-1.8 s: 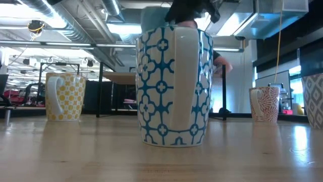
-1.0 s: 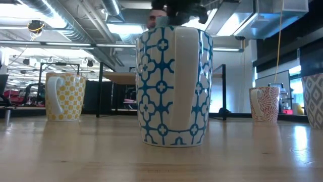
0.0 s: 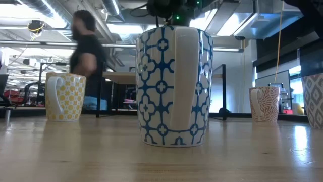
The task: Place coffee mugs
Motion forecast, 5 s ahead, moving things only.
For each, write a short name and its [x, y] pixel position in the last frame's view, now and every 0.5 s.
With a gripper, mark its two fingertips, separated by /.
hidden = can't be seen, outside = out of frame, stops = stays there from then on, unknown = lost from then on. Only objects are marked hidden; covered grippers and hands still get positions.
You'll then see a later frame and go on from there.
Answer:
robot's left gripper: outside outside outside outside outside outside outside outside outside [77, 2]/outside [76, 15]/[71, 9]
robot's right gripper: [172, 58]/[173, 58] [173, 60]/[174, 60] [173, 62]/[176, 63] [172, 62]/[177, 63] [171, 59]/[176, 59] [174, 54]/[180, 54] [176, 48]/[181, 48] [176, 31]/[183, 33] [164, 8]/[176, 14] outside/[178, 11] outside/[185, 11]

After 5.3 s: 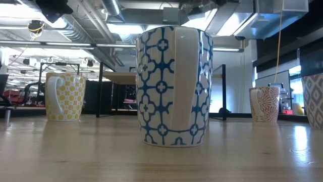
solid yellow faceted mug: hidden hidden hidden hidden hidden hidden hidden hidden [244, 56] [229, 89] [228, 101]
robot's left gripper: [72, 12]/[67, 4] [71, 15]/[65, 7] [72, 17]/[67, 8] [73, 18]/[68, 10] stops
robot's right gripper: outside outside outside outside outside outside outside outside [229, 59]/[229, 59] [216, 91]/[216, 91] [214, 100]/[211, 99]

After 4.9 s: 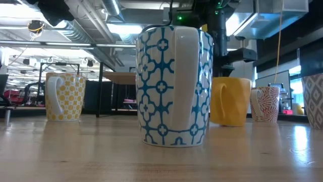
robot's left gripper: [73, 19]/[68, 11] [73, 19]/[68, 11] [73, 19]/[68, 11] [74, 19]/[69, 12] [74, 19]/[70, 12] [75, 20]/[71, 13] [75, 20]/[71, 13] [75, 20]/[71, 13] [78, 21]/[75, 15] [83, 22]/[81, 18] [83, 22]/[81, 17]
robot's right gripper: [215, 99]/[213, 99] [208, 100]/[204, 99] [202, 73]/[196, 73] [169, 37]/[170, 38] [170, 52]/[172, 53] [168, 56]/[170, 57] [171, 58]/[173, 58] [167, 44]/[169, 46] [181, 5]/[185, 12] [178, 30]/[188, 40] [189, 90]/[201, 92]

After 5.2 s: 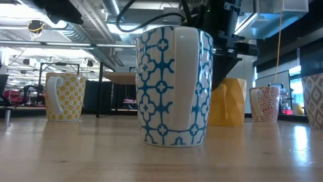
solid yellow faceted mug: [226, 102] [231, 102] [233, 102] [233, 102] [230, 102] [228, 102] [219, 84] [202, 53] [173, 13] [164, 14] hidden
robot's right gripper: [197, 92]/[209, 93] [230, 88]/[240, 87] [258, 45]/[268, 50] [261, 74]/[276, 82] [234, 98]/[247, 102] [239, 101]/[241, 101] [237, 96]/[239, 97] [214, 52]/[215, 53] [180, 9]/[181, 10] [172, 14]/[173, 15] [168, 25]/[170, 26]

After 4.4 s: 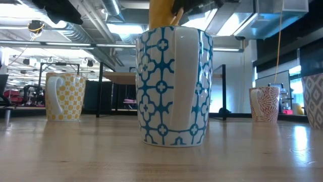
robot's right gripper: [173, 13]/[174, 14] [167, 22]/[169, 22] [159, 26]/[160, 27] [154, 45]/[156, 45] [154, 57]/[156, 57] [155, 62]/[156, 62] [155, 62]/[158, 63] [153, 60]/[159, 62] [155, 51]/[161, 53] [153, 28]/[160, 30] outside/[134, 1]

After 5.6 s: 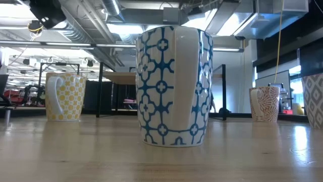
robot's left gripper: [58, 17]/[48, 2] [45, 4]/outside [46, 7]/outside [45, 9]/outside [20, 39]/[4, 27] [1, 58]/outside outside outside outside outside outside
robot's right gripper: outside outside/[29, 11] outside/[4, 22] outside/[11, 32] outside/[19, 44] outside/[25, 51] outside/[34, 60] [2, 51]/[40, 67] [4, 52]/[41, 68] [4, 52]/[41, 68] [23, 41]/[56, 59]

